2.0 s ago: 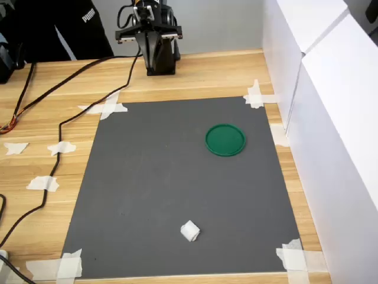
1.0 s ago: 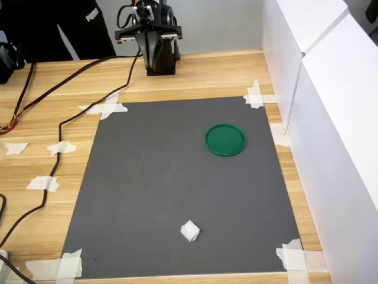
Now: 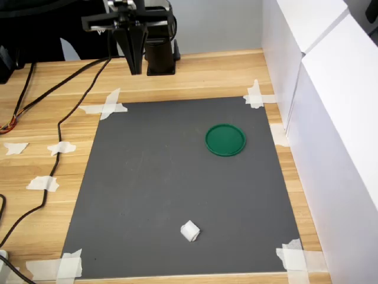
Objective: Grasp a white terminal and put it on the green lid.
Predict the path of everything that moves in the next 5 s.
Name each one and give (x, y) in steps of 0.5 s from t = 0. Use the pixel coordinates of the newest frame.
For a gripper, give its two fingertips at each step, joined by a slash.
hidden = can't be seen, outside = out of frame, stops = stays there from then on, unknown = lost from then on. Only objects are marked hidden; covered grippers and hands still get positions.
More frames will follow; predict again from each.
white terminal: (190, 231) (190, 231) (190, 231) (190, 231) (190, 231) (190, 231) (190, 231) (190, 231) (190, 231) (193, 229) (193, 210)
gripper: (138, 74)/(138, 74) (147, 103)/(145, 103) (163, 111)/(120, 131) (186, 133)/(143, 163) (200, 186)/(163, 215) (211, 203)/(180, 233) (206, 214)/(175, 242) (206, 220)/(176, 246) (206, 222)/(183, 242) (203, 225)/(189, 236) (198, 213)/(183, 223)

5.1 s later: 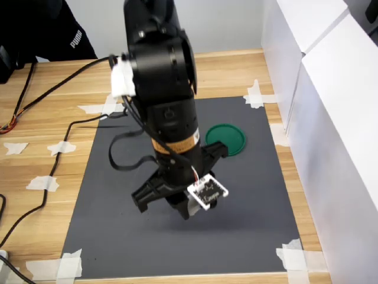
white terminal: (193, 205) (197, 138) (215, 119) (234, 101) (226, 117) (226, 125) (220, 134) stops
gripper: (199, 203)/(184, 214) (204, 139)/(190, 150) (212, 104)/(203, 114) (236, 99)/(229, 108) (229, 113)/(223, 122) (229, 120)/(222, 131) (232, 114)/(219, 134) (230, 102)/(221, 111) (163, 74)/(163, 74) (138, 18)/(138, 18) (152, 39)/(152, 39)

